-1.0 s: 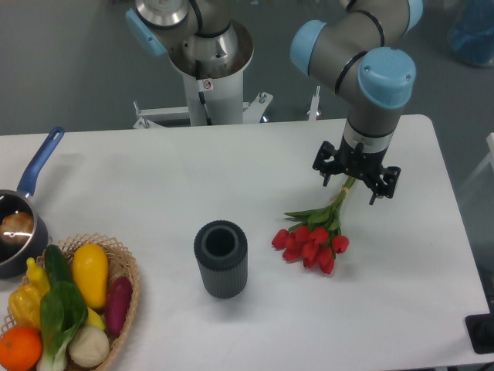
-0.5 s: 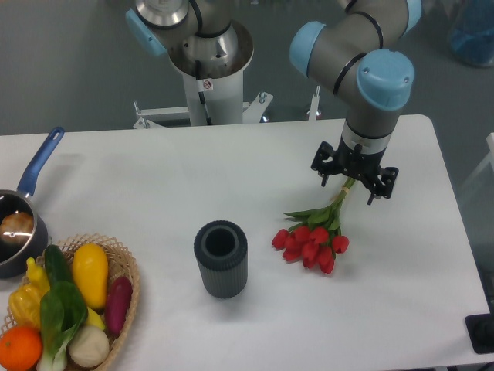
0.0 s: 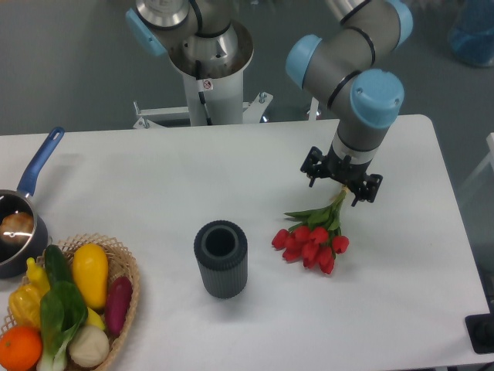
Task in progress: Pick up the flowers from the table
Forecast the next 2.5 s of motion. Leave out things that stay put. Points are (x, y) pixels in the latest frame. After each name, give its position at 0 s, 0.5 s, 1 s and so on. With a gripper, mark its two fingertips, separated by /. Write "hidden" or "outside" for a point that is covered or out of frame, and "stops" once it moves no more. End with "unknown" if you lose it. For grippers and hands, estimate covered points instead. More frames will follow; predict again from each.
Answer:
red tulip bouquet: (315, 234) (315, 234) (316, 236) (316, 237) (334, 240) (365, 243)
black robot gripper: (310, 186)/(354, 206) (310, 193)/(350, 213) (317, 202)/(345, 216) (325, 212)/(340, 219) (344, 214)/(355, 218) (374, 211)/(385, 214)

